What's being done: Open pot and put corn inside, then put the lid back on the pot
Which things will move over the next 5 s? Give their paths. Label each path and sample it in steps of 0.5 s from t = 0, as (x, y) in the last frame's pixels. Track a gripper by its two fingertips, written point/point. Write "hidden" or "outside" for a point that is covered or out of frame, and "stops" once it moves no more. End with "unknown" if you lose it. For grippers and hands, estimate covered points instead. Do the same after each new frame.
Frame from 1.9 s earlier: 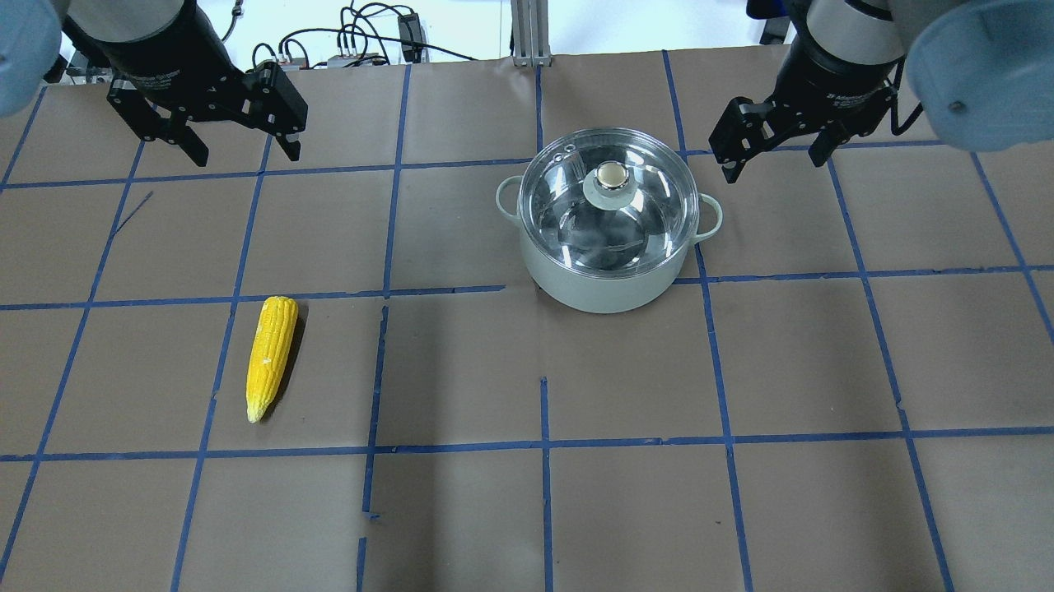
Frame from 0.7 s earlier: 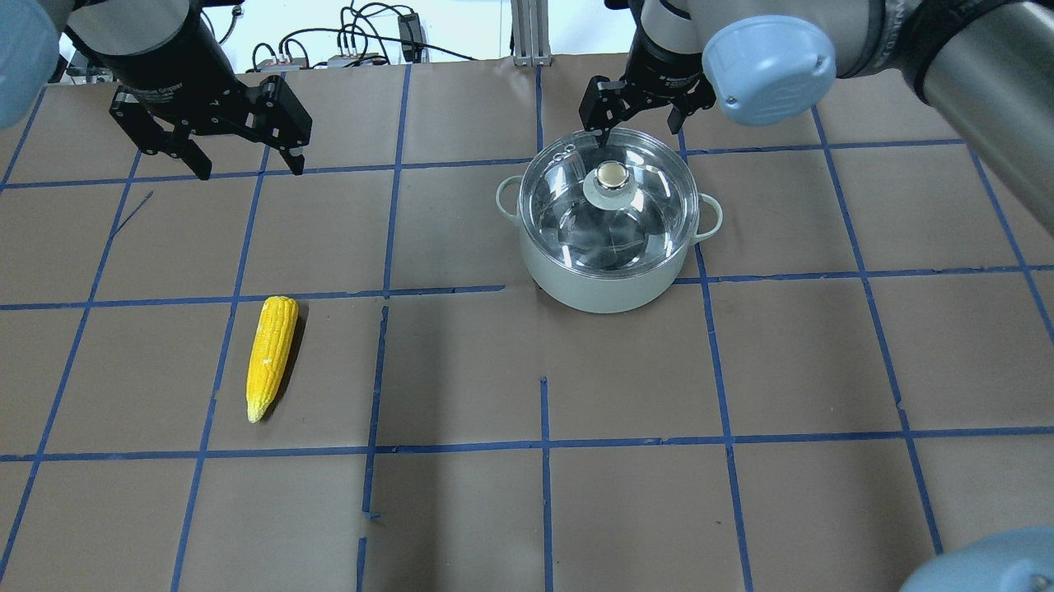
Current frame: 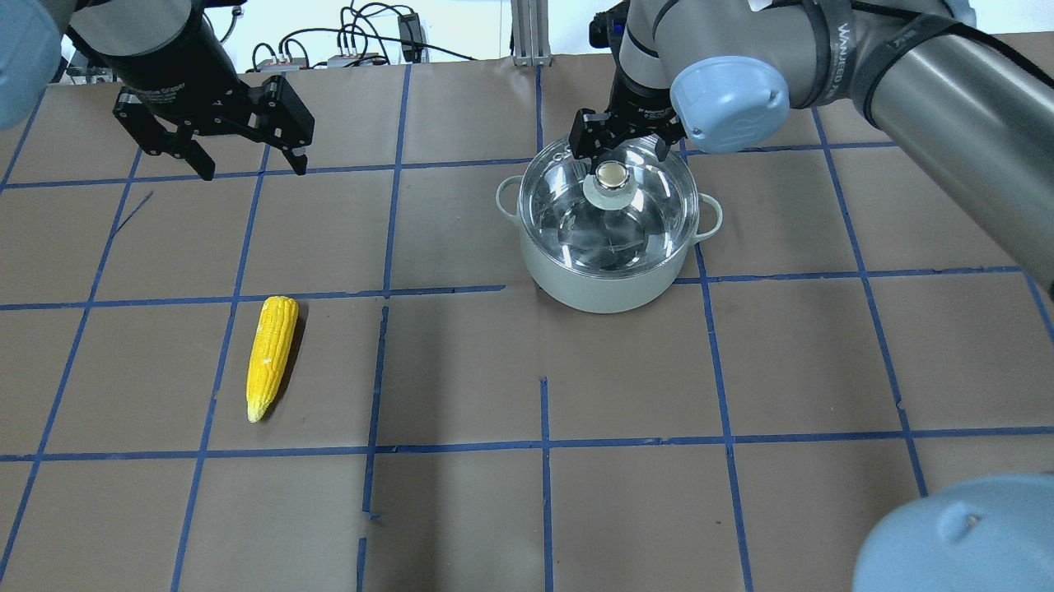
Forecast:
glass pot lid: (608, 202) (608, 202) (608, 202) (611, 200) (632, 194) (687, 208) (739, 246) (739, 248) (741, 253) (743, 259) (745, 260)
robot's left gripper: (215, 173)/(300, 168) (215, 174)/(300, 169) (215, 174)/(300, 169) (214, 174)/(299, 169) (213, 173)/(298, 168) (211, 179)/(297, 174) (210, 189)/(295, 184) (212, 193)/(296, 187) (202, 230)/(278, 223) (213, 292)/(273, 293) (246, 325)/(299, 326)
robot's right gripper: (594, 168)/(657, 156) (586, 178)/(646, 165) (588, 181)/(640, 170) (595, 183)/(633, 175) (608, 170)/(644, 161) (678, 184)/(719, 174) (725, 227)/(768, 219) (723, 226)/(765, 218) (724, 227)/(766, 220) (726, 237)/(768, 230) (728, 239)/(770, 232)

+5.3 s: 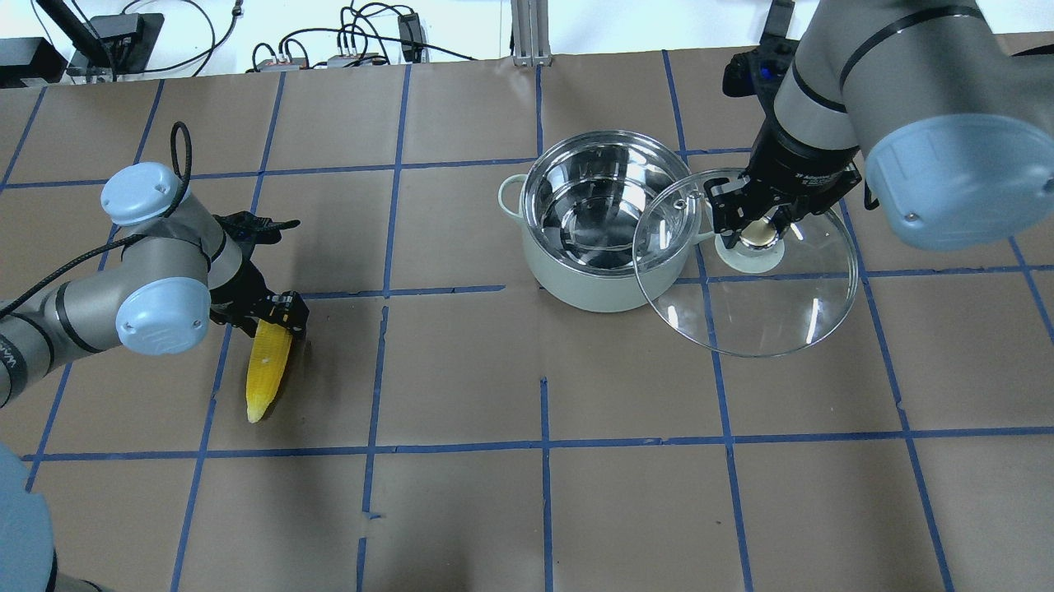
glass pot lid: (746, 261) (746, 263) (746, 263) (746, 263) (746, 263) (746, 263) (746, 263) (745, 260) (735, 245) (684, 210) (630, 186)
yellow corn cob: (270, 355) (281, 338) (339, 268) (446, 201) (521, 186) (577, 190) (592, 206) (615, 216) stops
robot's left gripper: (254, 330)/(299, 331) (275, 314)/(301, 314) (333, 240)/(354, 239) (435, 165)/(456, 164) (541, 141)/(561, 141) (568, 159)/(588, 160) (554, 163)/(607, 163) (507, 133)/(570, 132) (375, 124)/(443, 123) (253, 151)/(331, 156) (227, 182)/(311, 186)
robot's right gripper: (728, 240)/(770, 232) (729, 240)/(772, 232) (729, 240)/(771, 233) (729, 240)/(771, 233) (728, 240)/(770, 233) (729, 240)/(771, 233) (729, 240)/(771, 233) (729, 240)/(771, 232) (719, 224)/(761, 217) (668, 182)/(707, 173) (611, 165)/(646, 156)

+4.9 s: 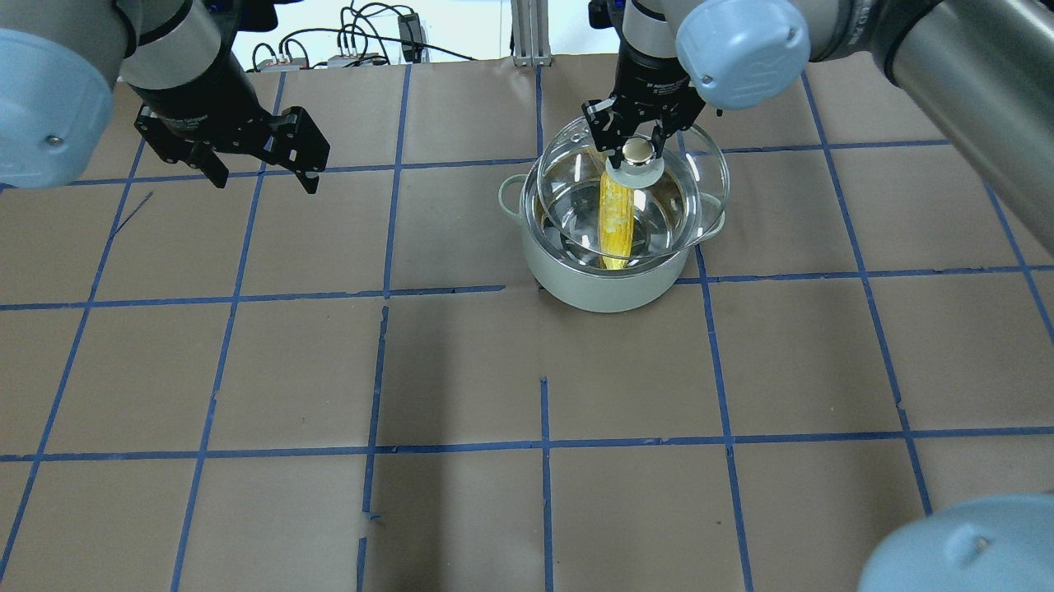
glass pot lid: (632, 184) (625, 192) (616, 199) stops
robot's right gripper: (618, 162)/(654, 153) (606, 175)/(640, 166) (603, 179)/(636, 170) (590, 181)/(624, 172) (591, 184)/(625, 175) (596, 185)/(630, 175) (595, 187)/(629, 178) (594, 184)/(631, 174) (585, 177)/(648, 160) (584, 181)/(648, 164) (577, 189)/(640, 172)

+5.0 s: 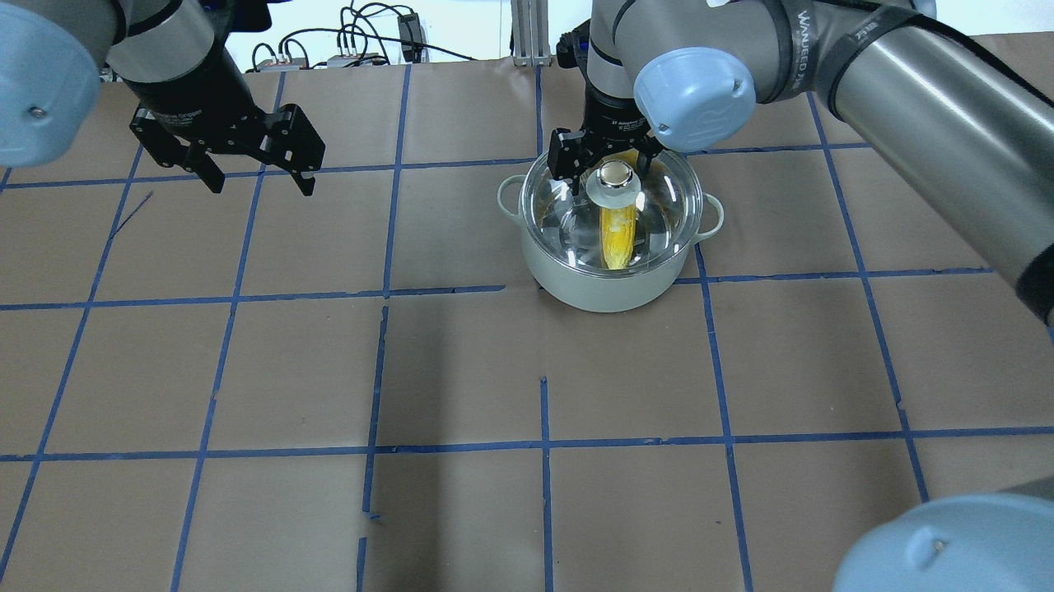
robot's right gripper: (577, 189)/(640, 172) (570, 189)/(633, 173) (568, 190)/(631, 174) (568, 188)/(631, 172) (568, 188)/(631, 172) (569, 187)/(632, 171) (574, 190)/(636, 173) (569, 191)/(631, 174) (572, 186)/(634, 169) (581, 173)/(646, 156) (611, 185)/(682, 166)

